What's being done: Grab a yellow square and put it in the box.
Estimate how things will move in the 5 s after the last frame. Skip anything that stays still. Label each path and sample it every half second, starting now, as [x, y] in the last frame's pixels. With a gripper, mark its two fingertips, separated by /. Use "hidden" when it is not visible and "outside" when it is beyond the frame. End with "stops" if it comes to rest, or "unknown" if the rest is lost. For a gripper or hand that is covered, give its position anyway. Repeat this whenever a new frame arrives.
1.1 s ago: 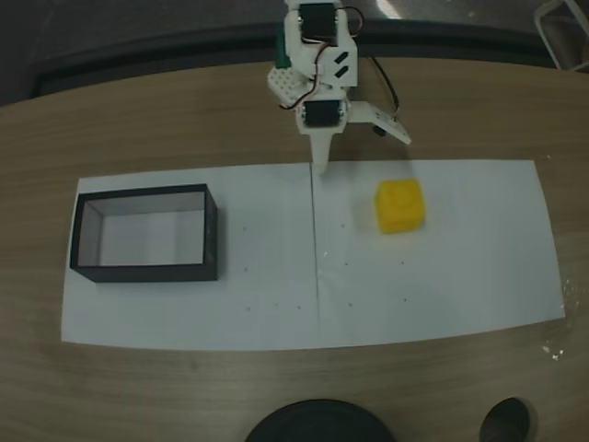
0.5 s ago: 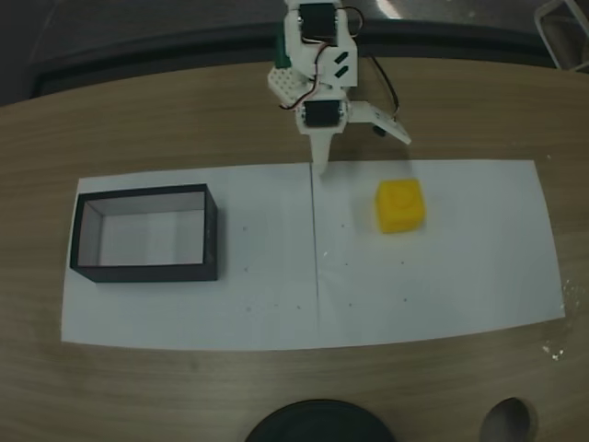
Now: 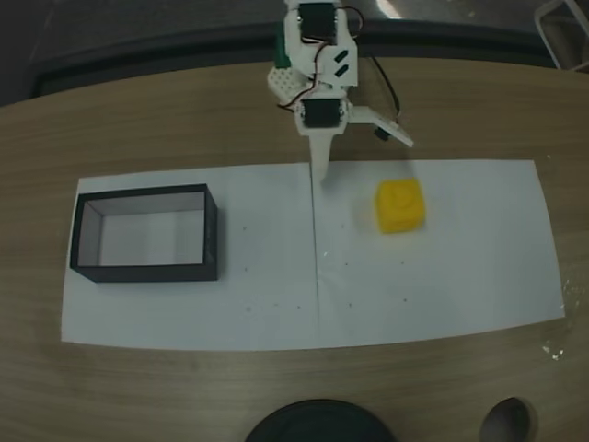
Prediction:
yellow cube block: [399, 205] [399, 205] [399, 205] [399, 205] [399, 205] [376, 219] [217, 233] [135, 227] [141, 231] [147, 236] [148, 237]
white robot gripper: [320, 180]/[320, 175] [363, 184]/[348, 167] [415, 182]/[382, 150] [428, 213]/[393, 173] [423, 228]/[393, 183] [395, 238]/[378, 203] [220, 253]/[227, 218] [151, 243]/[168, 216] [199, 245]/[209, 227] [247, 246]/[250, 238] [306, 203]/[307, 198]

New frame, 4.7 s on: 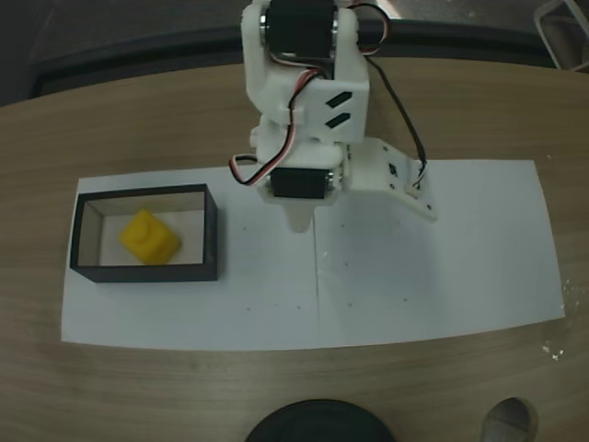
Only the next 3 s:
white robot gripper: [299, 232]/[300, 227] [311, 184]/[312, 179] [319, 152]/[319, 147] [310, 180]/[310, 175] [316, 180]/[316, 175] [325, 174]/[325, 169] [327, 174]/[327, 169]

